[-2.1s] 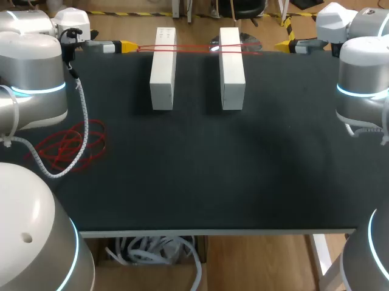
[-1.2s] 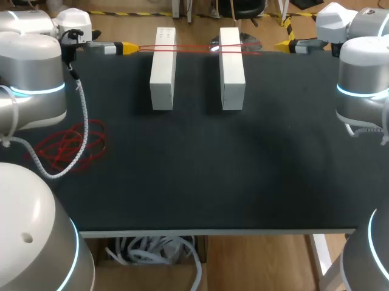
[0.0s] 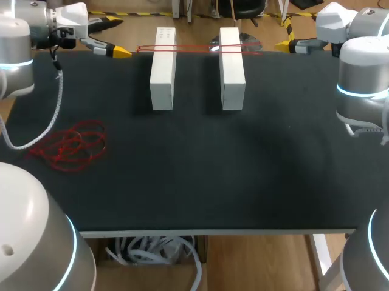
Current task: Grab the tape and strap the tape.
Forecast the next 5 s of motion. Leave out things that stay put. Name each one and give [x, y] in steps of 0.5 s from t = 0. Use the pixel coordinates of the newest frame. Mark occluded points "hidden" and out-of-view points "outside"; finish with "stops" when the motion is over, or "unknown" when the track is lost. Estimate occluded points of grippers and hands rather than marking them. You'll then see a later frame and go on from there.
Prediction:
robot's left gripper: [126, 36] [128, 39] [130, 43] [132, 46] [133, 48] [134, 50] [136, 50] [136, 50] [136, 48] [134, 44] [133, 44]

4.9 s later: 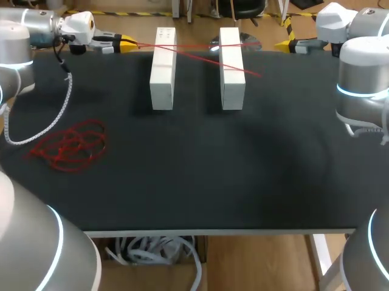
red zip tie: [198, 58] [198, 58] [203, 61] [204, 60] [203, 57] [202, 55] [203, 52] [204, 50] stops
robot's left gripper: [133, 44] [133, 43] [140, 49] [140, 50] [136, 49] stops
robot's right gripper: [295, 32] [295, 32] [295, 32] [295, 32] [295, 32] [295, 32] [295, 32] [295, 32] [298, 34] [291, 43] [287, 52]

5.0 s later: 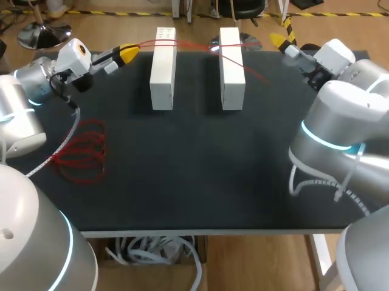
robot's right gripper: [287, 52] [280, 59] [277, 61] [277, 64] [259, 65] [250, 63] [251, 58] [257, 50] [259, 46] stops

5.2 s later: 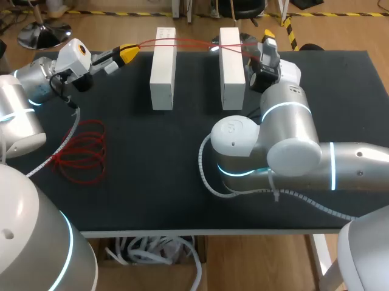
red zip tie: [205, 42] [206, 41] [207, 40] [208, 40] [208, 41] [207, 41] [206, 43] [207, 48] [208, 53] [209, 57] [209, 58]
robot's left gripper: [134, 48] [134, 48] [134, 48] [134, 48] [134, 48] [134, 48] [130, 42] [131, 33] [142, 26] [145, 20] [151, 23]

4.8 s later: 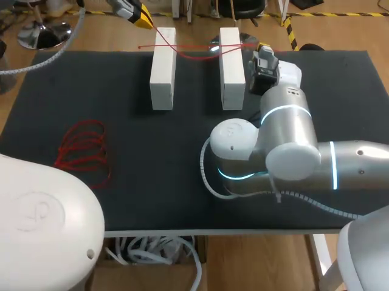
red zip tie: [209, 58] [210, 59] [209, 59] [208, 59] [206, 59] [203, 62] [200, 63] [199, 64] [199, 64] [201, 62] [202, 57]
robot's right gripper: [260, 48] [261, 48] [261, 48] [257, 38] [248, 26] [240, 21] [231, 16] [225, 17] [225, 17] [226, 16] [222, 4]

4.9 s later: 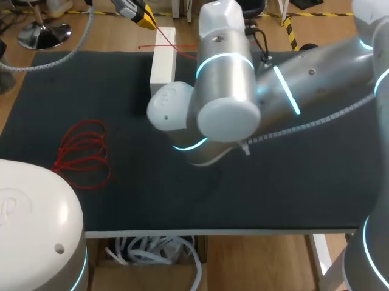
red zip tie: [202, 58] [205, 53] [206, 51] [204, 51] [203, 51] [202, 49] [201, 47] [201, 45] stops
robot's right gripper: [224, 5] [215, 1] [211, 5] [201, 8] [202, 6] [201, 1] outside outside outside stops

